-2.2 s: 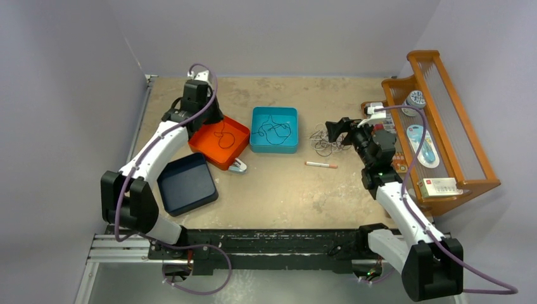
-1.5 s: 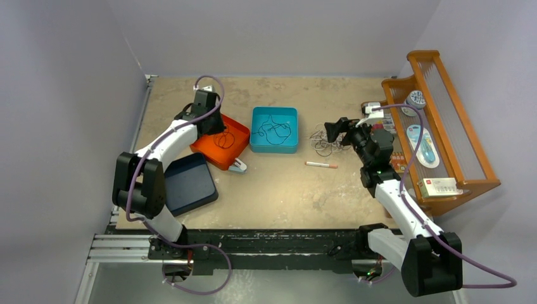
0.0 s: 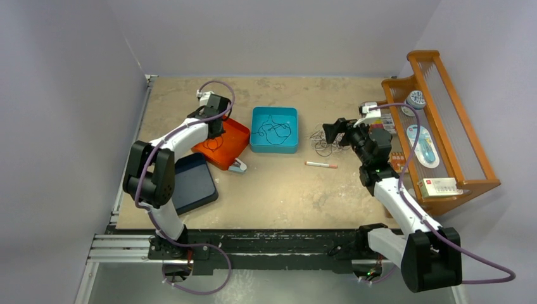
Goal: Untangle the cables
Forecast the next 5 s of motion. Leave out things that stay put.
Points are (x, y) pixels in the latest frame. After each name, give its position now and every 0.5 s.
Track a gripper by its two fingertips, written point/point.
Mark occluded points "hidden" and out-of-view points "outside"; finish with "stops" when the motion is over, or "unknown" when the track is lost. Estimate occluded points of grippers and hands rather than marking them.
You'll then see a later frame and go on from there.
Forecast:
robot's left gripper: (211, 133)/(212, 133) (213, 134)/(223, 132) (213, 119)/(228, 115) (199, 121)/(221, 116) (187, 118)/(212, 112) (187, 113)/(212, 106) (189, 114)/(214, 106) (195, 114)/(218, 108) (200, 116)/(222, 110) stops
robot's right gripper: (324, 124)/(344, 121) (323, 125)/(343, 122) (324, 124)/(343, 121) (333, 120)/(353, 120) (335, 120)/(356, 122) (336, 121)/(356, 124) (338, 123)/(358, 128) (342, 133)/(357, 137) (346, 134)/(354, 137) (344, 137)/(349, 138) (349, 128)/(349, 128)

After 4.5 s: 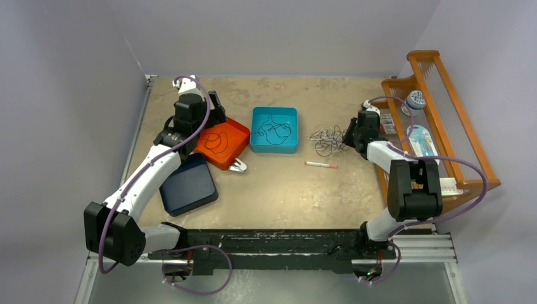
brown cable: (331, 141) (336, 136) (337, 130) (337, 129) (334, 129) (332, 131) (332, 131) (333, 132) (334, 133) (335, 131) (335, 127)
robot's left gripper: (201, 115)/(223, 110) (200, 115)/(222, 109) (206, 112)/(230, 107) (248, 112)/(267, 113) (273, 114)/(290, 122) (292, 121)/(306, 136) (307, 121)/(316, 141) (322, 116)/(329, 134) (338, 131)/(338, 132) (336, 124)/(337, 125) (338, 116)/(338, 117)
robot's right gripper: (344, 137)/(348, 139) (350, 126)/(350, 126) (350, 112)/(350, 112) (346, 106)/(346, 106) (341, 110)/(341, 110) (340, 114)/(340, 114) (340, 116)/(340, 116) (340, 114)/(340, 114) (340, 116)/(340, 116) (347, 124)/(359, 128) (346, 128)/(358, 131)

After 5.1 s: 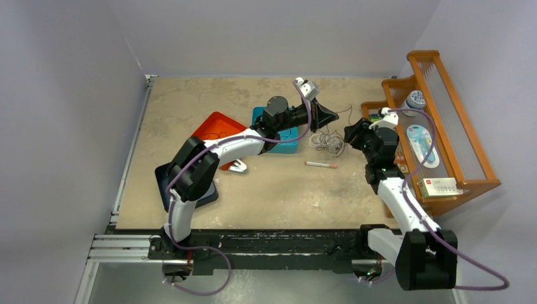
brown cable: (335, 127) (337, 118) (338, 109) (340, 100) (342, 92) (343, 70) (332, 58) (278, 47) (268, 58) (249, 74) (233, 117)
robot's left gripper: (338, 116)/(338, 116) (346, 100)/(346, 101) (352, 79)/(352, 80) (351, 81)/(352, 81) (353, 72)/(354, 73) (352, 44)/(353, 45) (336, 17)/(338, 18) outside (267, 1)/(269, 2) (240, 44)/(242, 45) (229, 83)/(230, 83)
robot's right gripper: (346, 127)/(356, 130) (341, 133)/(346, 136) (339, 137)/(346, 141) (341, 126)/(354, 127) (323, 131)/(334, 131) (311, 117)/(319, 116) (313, 122)/(317, 123) (318, 122)/(322, 123) (319, 114)/(329, 115) (324, 110)/(337, 109) (321, 116)/(334, 115)

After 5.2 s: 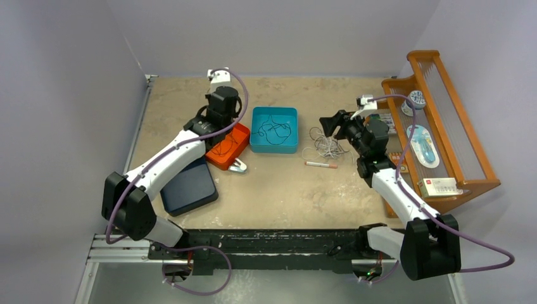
robot's left gripper: (224, 103)/(225, 103) (207, 109)/(208, 108) (223, 135)/(224, 135) (224, 139)/(226, 139) (219, 132)/(232, 127) (211, 128)/(227, 122) (223, 135)/(240, 130) (236, 136)/(252, 133) (236, 136)/(252, 133) (238, 132)/(253, 130) (248, 124)/(262, 123)
robot's right gripper: (321, 118)/(334, 117) (319, 119)/(332, 118) (317, 122)/(330, 120) (317, 122)/(329, 121) (317, 122)/(330, 121) (319, 122)/(332, 121) (327, 128)/(340, 131) (319, 129)/(333, 136) (313, 139)/(325, 149) (329, 145)/(333, 148) (330, 145)/(330, 145)

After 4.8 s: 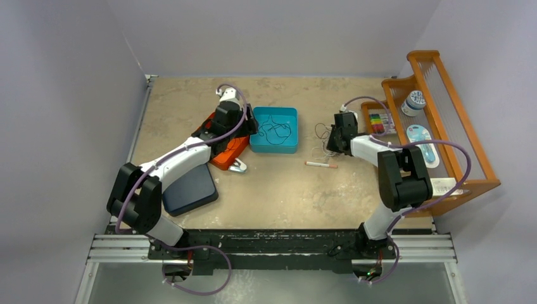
robot's left gripper: (242, 126)/(257, 124) (266, 115)/(280, 117) (298, 122)/(308, 128) (308, 123)/(315, 129) (309, 129)/(316, 135) (311, 130)/(312, 131) (313, 122)/(313, 122) (318, 128)/(318, 128) stops
robot's right gripper: (331, 146)/(331, 146) (328, 141)/(328, 141) (333, 143)/(333, 143) (332, 144)/(332, 144) (332, 145)/(332, 145) (331, 146)/(332, 146) (331, 135)/(342, 137) (329, 133)/(344, 135) (330, 131)/(349, 134) (330, 131)/(351, 132) (326, 134)/(345, 132)

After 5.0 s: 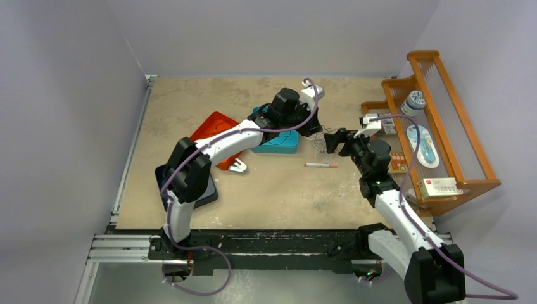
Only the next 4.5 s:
brown cable: (324, 137) (323, 135) (321, 128) (314, 114) (291, 99) (269, 91) (250, 86) (239, 80) (225, 82) (211, 85)
white cable: (321, 144) (319, 145) (318, 148) (324, 155) (324, 155) (324, 155) (323, 154) (321, 154) (318, 152) (315, 150)
robot's left gripper: (322, 129)/(322, 129) (323, 129)/(324, 129) (322, 119)/(323, 120) (303, 103)/(304, 104) (261, 74)/(262, 75) (222, 59)/(224, 59) (186, 51)/(188, 51) (155, 42)/(157, 41) (155, 40)/(157, 39) (124, 42)/(126, 41)
robot's right gripper: (325, 134)/(344, 132) (321, 132)/(339, 132) (316, 132)/(331, 133) (320, 130)/(331, 133) (322, 131)/(333, 134) (322, 131)/(334, 134) (320, 130)/(335, 134) (321, 130)/(337, 135) (323, 129)/(338, 134) (326, 133)/(340, 141)

